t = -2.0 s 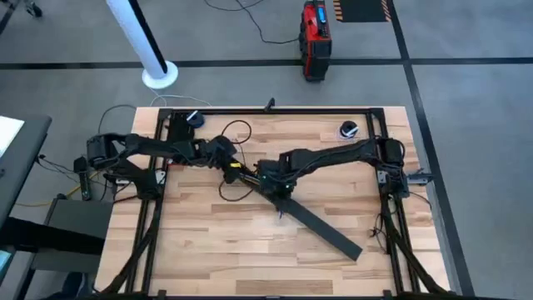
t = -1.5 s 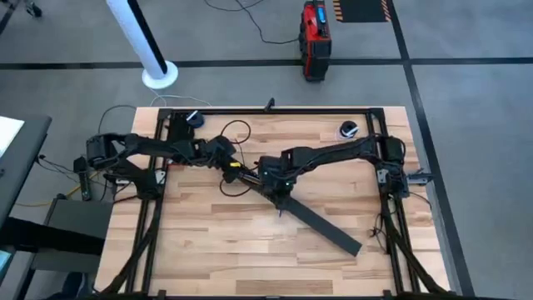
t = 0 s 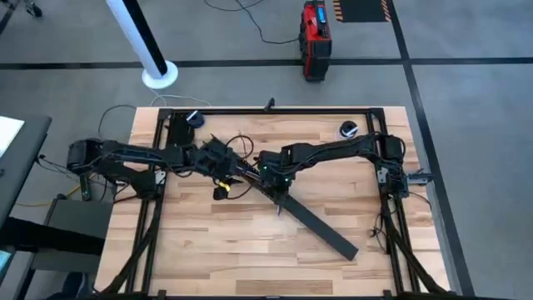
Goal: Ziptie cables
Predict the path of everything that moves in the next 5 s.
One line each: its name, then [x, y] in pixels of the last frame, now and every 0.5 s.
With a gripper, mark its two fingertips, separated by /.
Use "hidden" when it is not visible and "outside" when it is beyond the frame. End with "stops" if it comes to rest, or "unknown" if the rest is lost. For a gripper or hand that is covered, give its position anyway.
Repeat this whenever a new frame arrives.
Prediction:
black cable duct with wires: [280, 197] [280, 197] [280, 197] [280, 196] [279, 196] [276, 200] [275, 194] [276, 184] stops
black zip tie: [244, 148] [244, 148] [244, 148] [246, 146] [249, 144] [260, 139] [261, 135] [255, 132] stops
left gripper: [244, 182]/[250, 174] [249, 182]/[253, 175] [254, 182]/[257, 177] [257, 181]/[260, 176] [258, 181]/[261, 176] [260, 179]/[262, 175] [260, 176]/[262, 171] [257, 171]/[260, 165] [239, 145]/[245, 137] [241, 143]/[247, 135] [245, 145]/[250, 139]
right gripper: [249, 170]/[252, 167] [249, 170]/[252, 167] [249, 170]/[252, 167] [250, 168]/[253, 165] [251, 166]/[254, 163] [254, 163]/[257, 159] [253, 157]/[256, 154] [250, 151]/[252, 148] stops

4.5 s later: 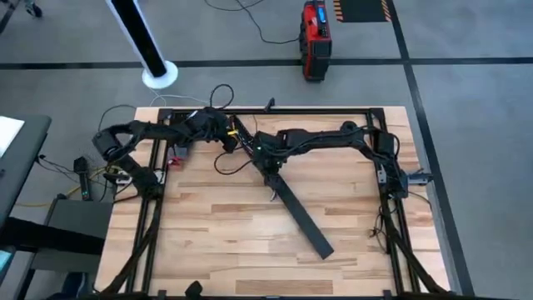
black cable duct with wires: [277, 184] [277, 185] [277, 185] [277, 185] [277, 182] [277, 180] [278, 179] [278, 179] [278, 179] [276, 177] [273, 173]
left gripper: [241, 143]/[247, 135] [245, 145]/[250, 139] [248, 147]/[252, 143] [251, 148]/[254, 145] [251, 148]/[254, 145] [251, 148]/[254, 145] [250, 147]/[253, 144] [250, 147]/[253, 144] [250, 147]/[253, 144] [249, 148]/[252, 145] [244, 147]/[247, 145]
right gripper: [249, 148]/[252, 145] [250, 149]/[253, 146] [251, 150]/[254, 147] [251, 149]/[255, 146] [251, 145]/[255, 141] [251, 142]/[256, 136] [267, 178]/[274, 171] [296, 218]/[305, 210] [312, 236]/[321, 228] [308, 225]/[316, 218] [305, 216]/[313, 210]

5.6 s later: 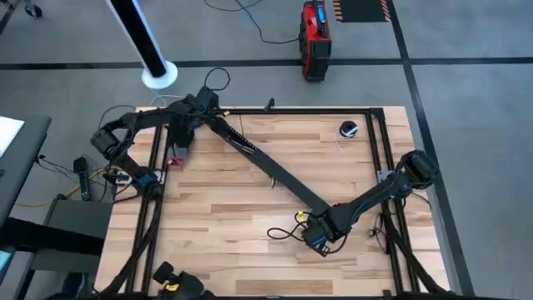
black cable duct with wires: [272, 167] [272, 170] [273, 173] [274, 173] [274, 174] [272, 175] [270, 176] [268, 177] [268, 176] [271, 176] [277, 179]
black zip tie: [242, 128] [245, 130] [247, 132] [247, 132] [247, 132] [246, 132] [244, 132] [243, 133] [243, 133] [245, 138] [254, 141]
right gripper: [306, 214]/[314, 208] [306, 214]/[314, 207] [306, 213]/[314, 206] [307, 212]/[315, 205] [318, 218]/[325, 211] [314, 217]/[320, 211] [309, 216]/[315, 210] [306, 216]/[311, 210] [306, 216]/[311, 210] [305, 215]/[310, 209] [301, 211]/[306, 205]

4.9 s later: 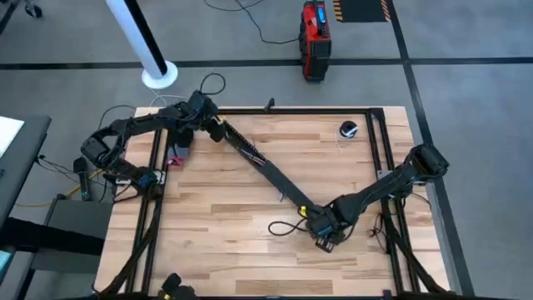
black cable duct with wires: [277, 179] [279, 181] [285, 186] [286, 186] [286, 186] [286, 186] [286, 186] [286, 185] [285, 181] [286, 177] [286, 173]
black zip tie: [254, 142] [256, 137] [262, 137] [261, 137] [261, 137] [261, 137] [261, 137] [264, 134] [263, 130] [266, 126] [264, 122]
left gripper: [233, 139]/[237, 135] [233, 142]/[238, 136] [234, 144]/[241, 137] [237, 151]/[244, 144] [251, 171]/[257, 163] [259, 174]/[264, 165] [262, 173]/[266, 165] [265, 170]/[268, 163] [266, 167]/[268, 161] [266, 161]/[269, 155] [266, 159]/[269, 153]
right gripper: [301, 211]/[306, 205] [301, 211]/[307, 205] [301, 210]/[307, 203] [301, 206]/[308, 198] [297, 200]/[305, 192] [312, 215]/[321, 206] [323, 228]/[330, 220] [324, 228]/[331, 221] [321, 223]/[327, 216] [319, 221]/[326, 213] [316, 216]/[323, 209]

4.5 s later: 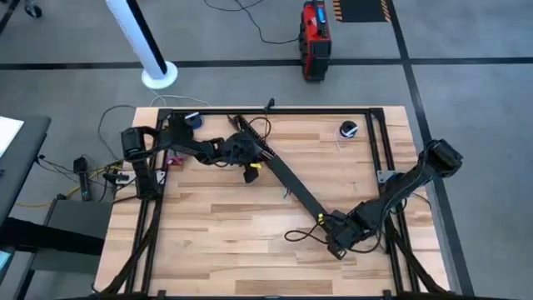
black cable duct with wires: [286, 177] [286, 173] [286, 169] [296, 149] stops
black zip tie: [266, 126] [264, 122] [261, 119] stops
left gripper: [266, 161]/[269, 155] [266, 159]/[269, 153] [266, 157]/[268, 150] [261, 156]/[266, 146] [247, 139]/[252, 131] [236, 133]/[239, 125] stops
right gripper: [319, 221]/[326, 213] [316, 216]/[323, 209] [313, 212]/[321, 204] [309, 203]/[316, 194] [335, 181]/[345, 174] [346, 174]/[356, 170] [345, 171]/[355, 168] [341, 173]/[351, 169] [338, 177]/[348, 172] [326, 176]/[336, 171] [297, 154]/[301, 145]

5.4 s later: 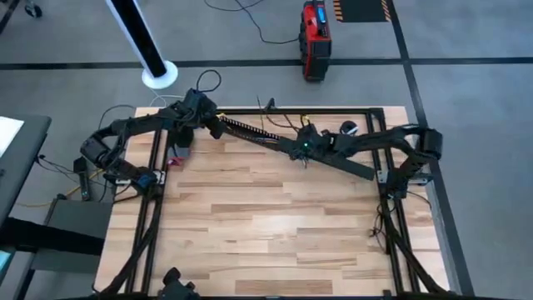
black cable duct with wires: [294, 149] [290, 151] [286, 152] [286, 152] [286, 153] [284, 151] [283, 149] [287, 146] stops
right gripper: [284, 151]/[286, 143] [279, 151]/[281, 145] [271, 150]/[274, 145] [270, 150]/[273, 145] [270, 150]/[273, 145] [268, 147]/[270, 142] [265, 145]/[268, 140] [267, 141]/[269, 136] stops

